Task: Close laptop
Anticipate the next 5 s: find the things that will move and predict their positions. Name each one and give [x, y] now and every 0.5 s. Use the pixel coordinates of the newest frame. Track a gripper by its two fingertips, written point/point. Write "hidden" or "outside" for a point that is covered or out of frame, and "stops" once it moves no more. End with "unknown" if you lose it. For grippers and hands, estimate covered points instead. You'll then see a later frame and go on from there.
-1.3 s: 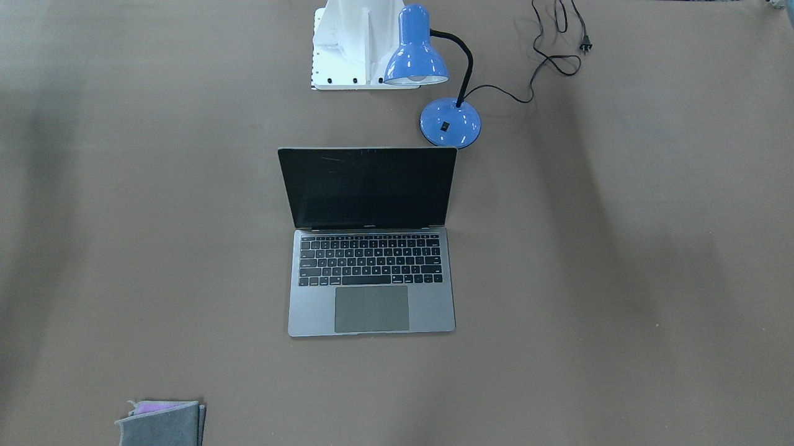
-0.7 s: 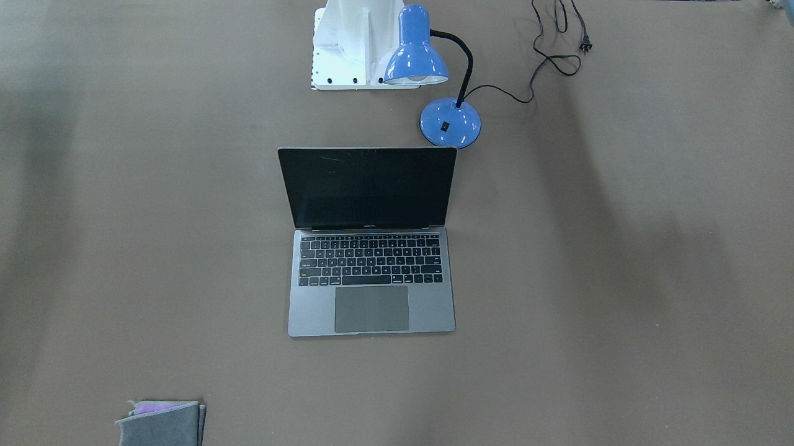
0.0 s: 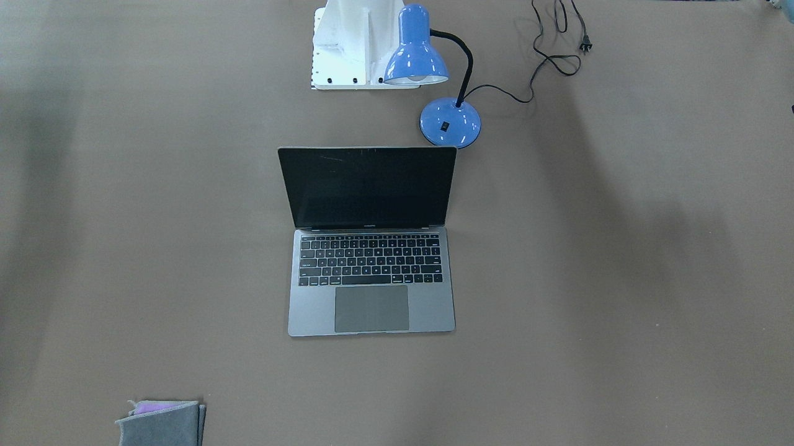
gray laptop: [370, 239] [370, 239] [370, 239] [370, 239] [370, 239] [370, 239] [370, 239] [370, 239] [370, 242] [370, 258] [370, 269]
robot's left gripper: outside outside outside/[770, 116] [697, 132]/[672, 128] [554, 125]/[554, 125] [485, 123]/[485, 123] [455, 133]/[455, 133] [442, 133]/[442, 133] [432, 150]/[432, 150] [438, 184]/[438, 184] [442, 223]/[442, 223]
robot's right gripper: outside outside [6, 143]/outside [119, 128]/[104, 132] [226, 107]/[226, 107] [268, 116]/[268, 116] [283, 127]/[283, 127] [288, 138]/[288, 138] [286, 150]/[286, 150] [288, 170]/[288, 170] [296, 216]/[296, 216]

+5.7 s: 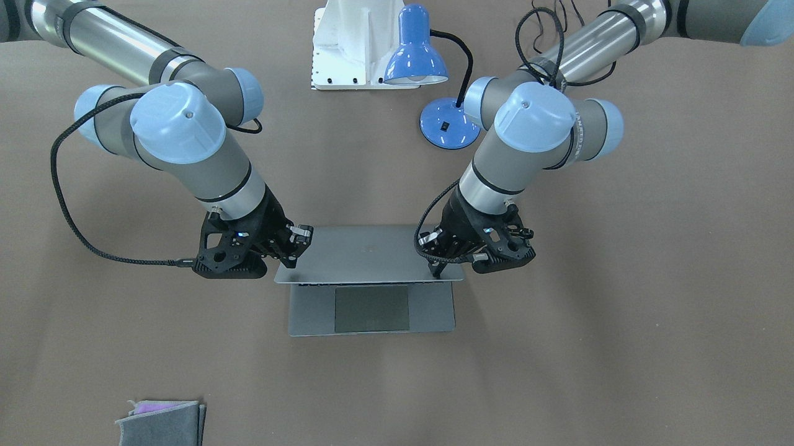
robot's left gripper: [436, 281]/[436, 281] [441, 303]/[441, 303] [433, 312]/[433, 312] [430, 302]/[430, 302] [516, 235]/[516, 235] [647, 175]/[647, 175] [780, 142]/[780, 142] outside outside stops
robot's right gripper: [294, 270]/[294, 270] [300, 298]/[300, 298] [298, 306]/[298, 306] [298, 299]/[298, 299] [175, 273]/[170, 273] [24, 236]/[19, 237] outside outside outside stops

